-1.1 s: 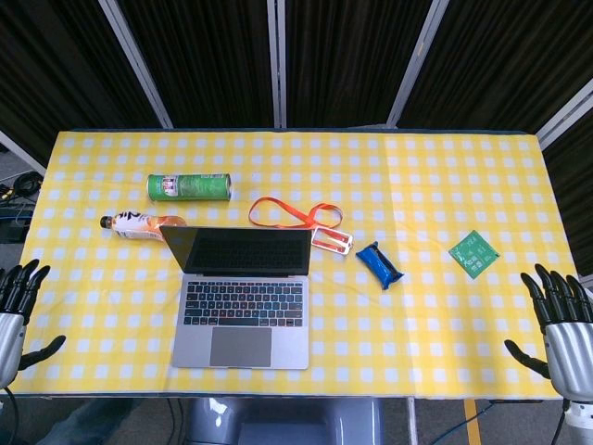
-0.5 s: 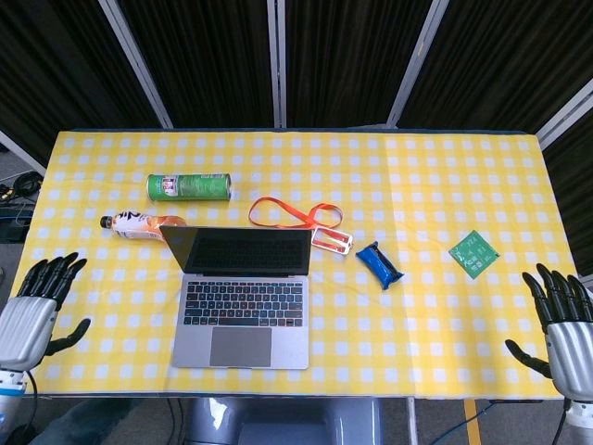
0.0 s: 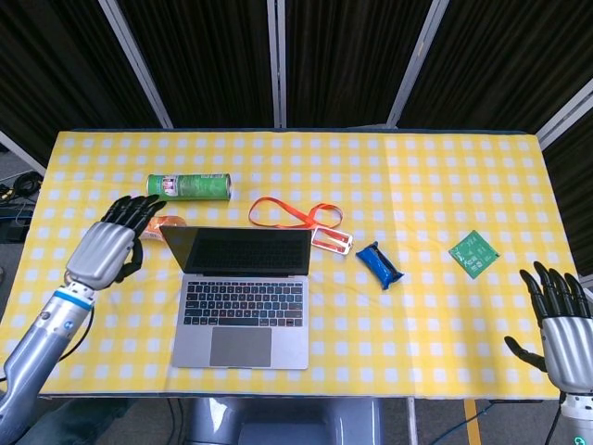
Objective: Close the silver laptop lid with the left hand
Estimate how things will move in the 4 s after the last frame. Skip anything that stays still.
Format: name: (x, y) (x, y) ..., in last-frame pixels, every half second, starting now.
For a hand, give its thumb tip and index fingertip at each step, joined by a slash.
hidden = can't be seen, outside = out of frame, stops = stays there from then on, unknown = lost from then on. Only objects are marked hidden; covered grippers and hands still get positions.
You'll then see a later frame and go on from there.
silver laptop: (241, 296) (241, 296) (240, 303) (240, 314) (240, 322) stops
left hand: (136, 240)/(165, 203) (193, 229)/(216, 220) (190, 234)/(207, 235) (188, 253)/(204, 263) (197, 287)/(211, 303) (212, 317)/(224, 333) (218, 329)/(227, 344) (219, 335)/(226, 351) (197, 310)/(214, 315)
right hand: (507, 338)/(522, 271) (511, 336)/(529, 269) (511, 336)/(530, 269) (511, 337)/(529, 269) (512, 337)/(530, 270) (513, 337)/(532, 269) (513, 337)/(533, 269) (514, 337)/(534, 269) (516, 338)/(538, 269)

